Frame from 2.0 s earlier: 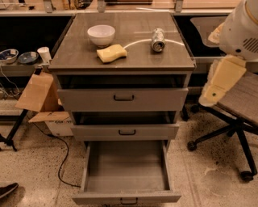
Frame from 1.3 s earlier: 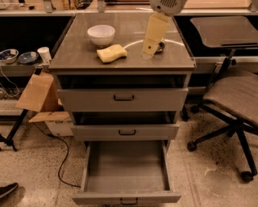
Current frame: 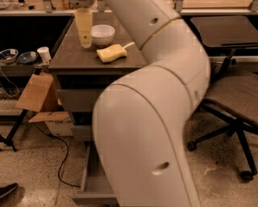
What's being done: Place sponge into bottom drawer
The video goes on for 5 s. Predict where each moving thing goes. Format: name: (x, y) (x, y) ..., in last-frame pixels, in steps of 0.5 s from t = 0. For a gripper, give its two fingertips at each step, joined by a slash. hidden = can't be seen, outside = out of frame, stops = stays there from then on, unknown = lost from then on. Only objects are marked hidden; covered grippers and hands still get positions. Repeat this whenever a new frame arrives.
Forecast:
yellow sponge: (112, 53) (112, 53) (112, 53) (112, 53) (112, 53) (111, 54) (111, 57) (110, 59) (112, 60) (118, 58) (130, 53)
robot gripper: (86, 46)/(88, 36) (87, 55)/(89, 41) (95, 63)/(98, 46) (103, 71)/(106, 50) (103, 76)/(108, 53) (104, 77)/(109, 55) (106, 73)/(110, 56) (108, 68)/(111, 57) (111, 66)/(113, 57) (116, 63)/(118, 55) (127, 57)/(130, 49)

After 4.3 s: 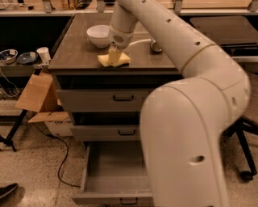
yellow sponge: (114, 60) (126, 54) (127, 70) (123, 96) (119, 122) (112, 128) (106, 133) (96, 148) (89, 165) (86, 177) (90, 179)
robot gripper: (113, 65)/(114, 57) (123, 59)/(126, 51) (124, 74)/(127, 67) (120, 100)/(122, 93) (115, 126)/(118, 119) (109, 131)/(112, 124) (103, 136)/(106, 129) (93, 150)/(96, 145) (87, 166)/(90, 161) (84, 177)/(87, 173) (87, 178)/(90, 175)

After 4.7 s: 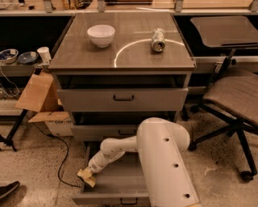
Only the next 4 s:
yellow sponge: (86, 178) (91, 179) (96, 177) (99, 173) (103, 169) (101, 163) (98, 158) (95, 155) (96, 152)
robot gripper: (84, 178)/(87, 175) (88, 178)/(91, 175) (92, 175)/(95, 173) (96, 170)/(98, 170) (99, 165)/(101, 167) (99, 159)/(100, 161) (96, 155)/(98, 157) (93, 153)/(95, 154) (93, 151)/(95, 152)

